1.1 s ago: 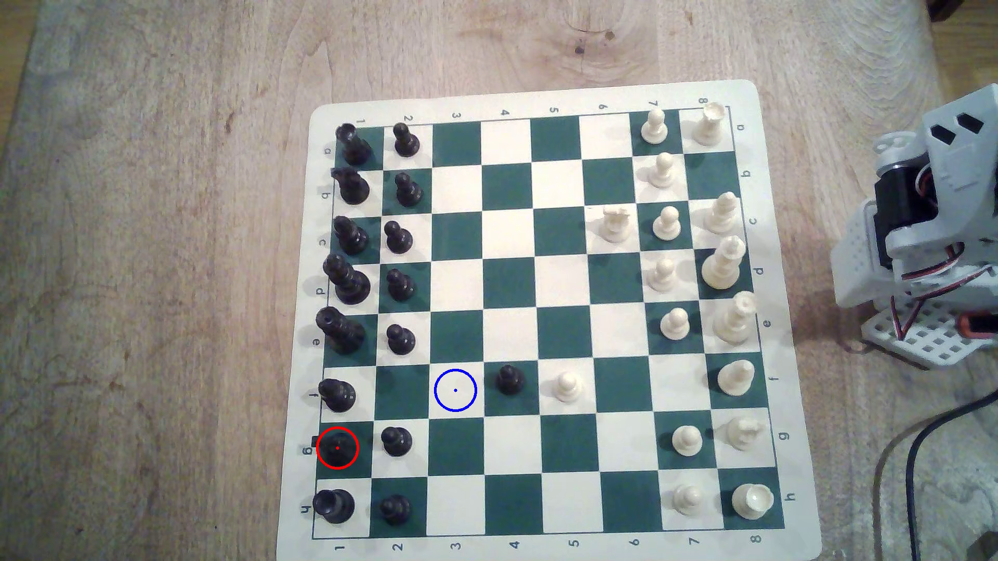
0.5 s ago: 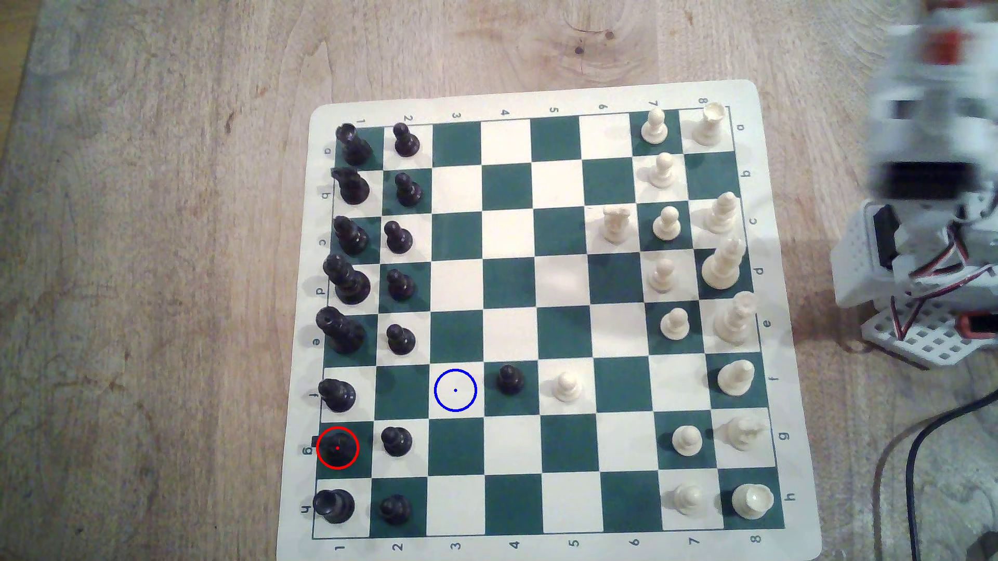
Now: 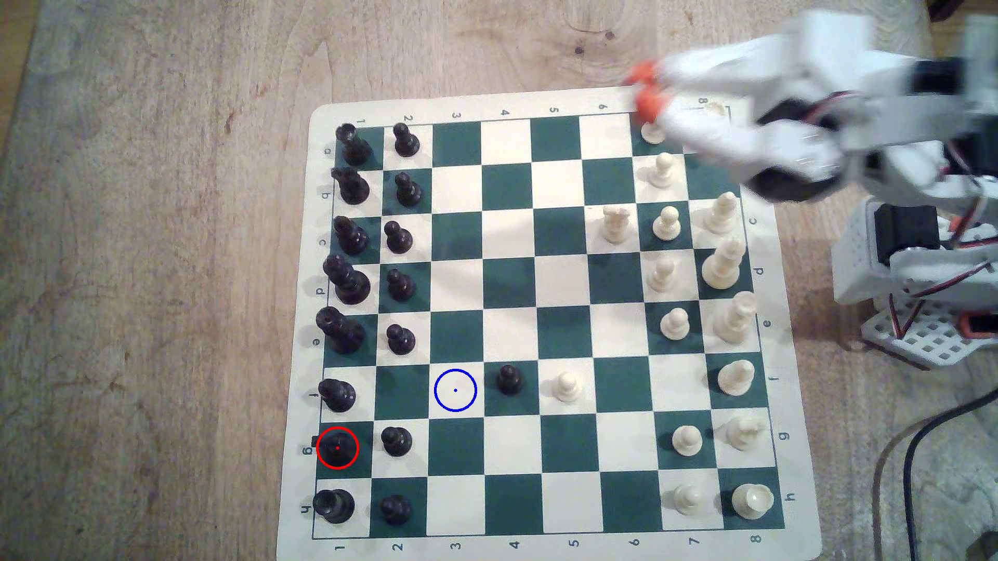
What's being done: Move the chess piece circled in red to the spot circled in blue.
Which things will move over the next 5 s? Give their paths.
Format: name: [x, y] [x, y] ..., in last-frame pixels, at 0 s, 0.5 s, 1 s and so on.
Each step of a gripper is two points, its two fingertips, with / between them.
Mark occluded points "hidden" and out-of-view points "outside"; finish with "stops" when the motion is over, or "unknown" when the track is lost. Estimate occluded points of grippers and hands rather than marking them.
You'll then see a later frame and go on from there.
gripper: [585, 107]/[585, 107] [483, 287]/[483, 288] [429, 355]/[430, 361] [378, 419]/[380, 435] [357, 460]/[359, 481] [343, 431]/[344, 451] [333, 435]/[334, 459] [331, 443]/[333, 467] [327, 443]/[329, 467] [321, 427]/[323, 451] [331, 443]/[334, 464]

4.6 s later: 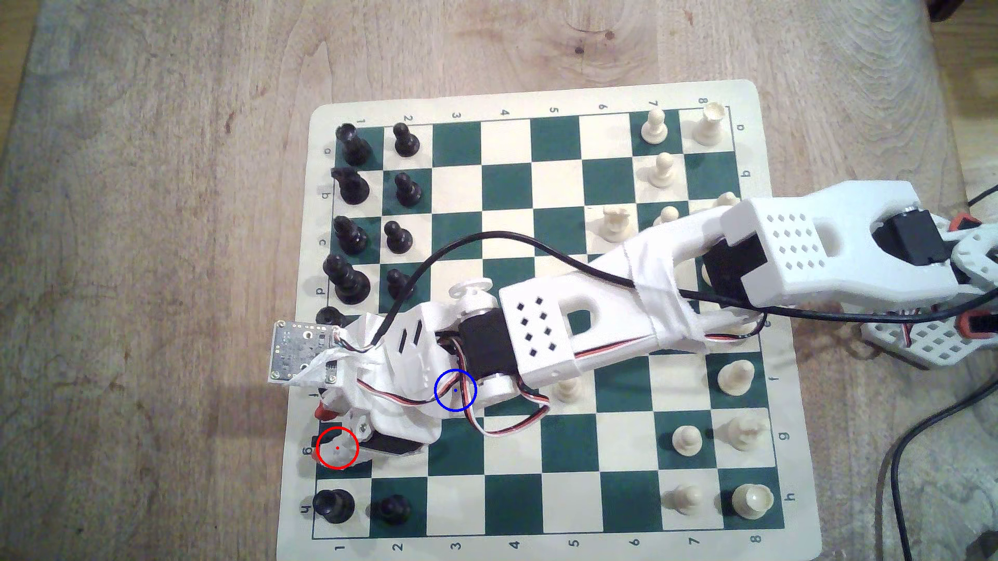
black knight chess piece: [332, 439] [331, 442] [331, 444] [312, 444] [317, 440] [401, 419] [444, 393] [455, 394] stops
gripper: [321, 427]/[323, 449] [333, 443]/[335, 460] [334, 443]/[335, 448] [330, 442]/[331, 448] [312, 436]/[312, 442] [396, 415]/[397, 421] [421, 384]/[422, 389] [438, 396]/[439, 401] [448, 390]/[449, 395] [443, 386]/[444, 390] [451, 376]/[457, 399]

